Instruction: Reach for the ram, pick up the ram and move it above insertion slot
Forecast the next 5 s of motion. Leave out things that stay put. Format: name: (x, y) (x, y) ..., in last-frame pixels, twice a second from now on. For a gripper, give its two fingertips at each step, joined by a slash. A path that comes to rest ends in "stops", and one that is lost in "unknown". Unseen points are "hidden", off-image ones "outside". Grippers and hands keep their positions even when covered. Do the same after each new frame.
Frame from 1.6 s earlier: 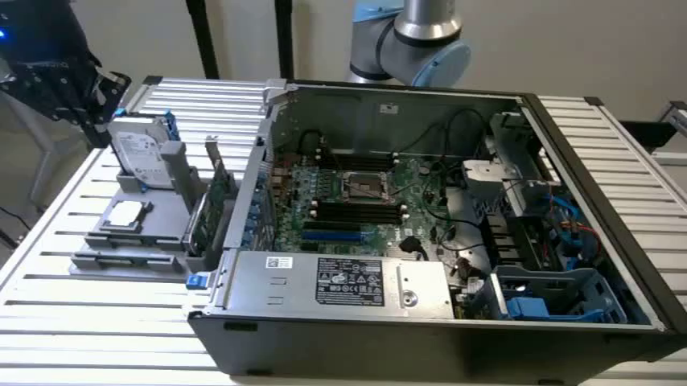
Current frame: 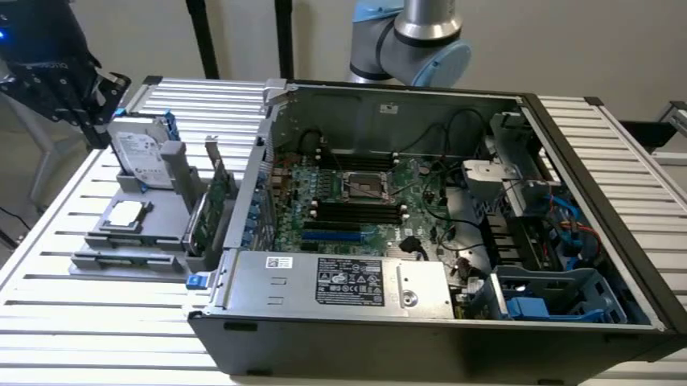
black gripper: (99, 148)/(106, 145) (98, 159)/(106, 156) (98, 170)/(106, 168) (98, 181)/(105, 179) (100, 192)/(107, 190) (101, 196)/(108, 194) stops

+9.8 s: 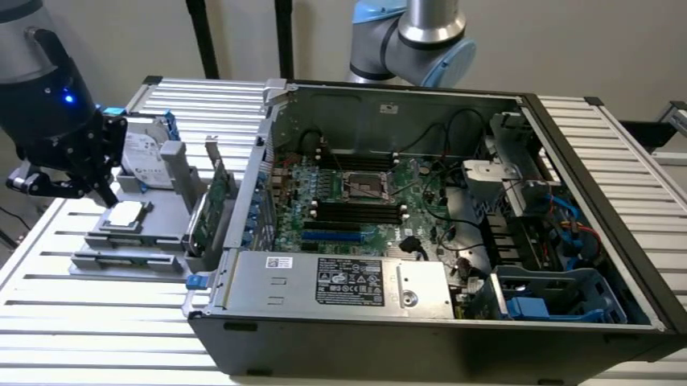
black gripper: (108, 207)/(115, 203) (108, 208)/(115, 202) (108, 209)/(115, 202) (108, 209)/(116, 202) (108, 210)/(116, 202) (104, 216)/(115, 200) (101, 222)/(114, 202) (99, 226)/(112, 207) (102, 230)/(114, 211) (106, 234)/(117, 215) (109, 238)/(120, 220)

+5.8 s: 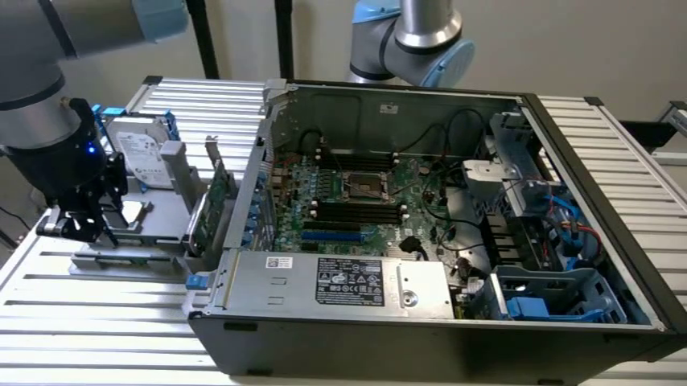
black gripper: (115, 246)/(126, 227) (117, 250)/(127, 232) (119, 255)/(129, 236) (120, 259)/(131, 240) (122, 264)/(133, 244) (125, 265)/(135, 246) (126, 266)/(136, 248) stops

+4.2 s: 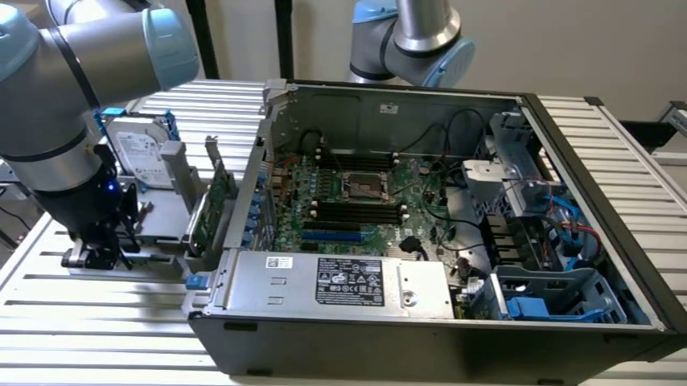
green RAM stick: (126, 261) (126, 261) (126, 261) (126, 261) (126, 261) (126, 261) (126, 261) (126, 261) (126, 260) (123, 256) (119, 248)
black gripper: (130, 268)/(138, 251) (130, 268)/(139, 251) (131, 268)/(139, 251) (131, 268)/(139, 251) (134, 264)/(137, 257) (134, 263)/(136, 258) (134, 263)/(136, 258) (134, 263)/(136, 258) (133, 262)/(136, 258) (131, 257)/(133, 253) (126, 250)/(128, 246)

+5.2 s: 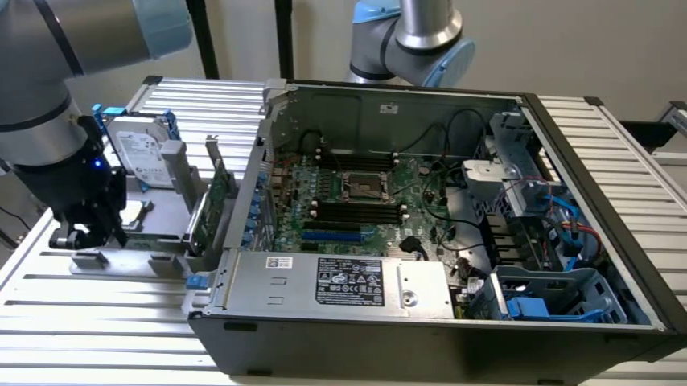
green RAM stick: (116, 242) (111, 233) (108, 222) (109, 210) (112, 199) (117, 187) (129, 173) (145, 164) (166, 160) (188, 157) (209, 156)
black gripper: (122, 246)/(124, 241) (118, 236)/(120, 232) (115, 226)/(118, 221) (117, 214)/(119, 209) (121, 202)/(123, 198) (127, 190)/(129, 186) (140, 176)/(142, 172) (156, 167)/(159, 163) (177, 163)/(180, 159) (198, 160)/(200, 156) (219, 160)/(221, 155)

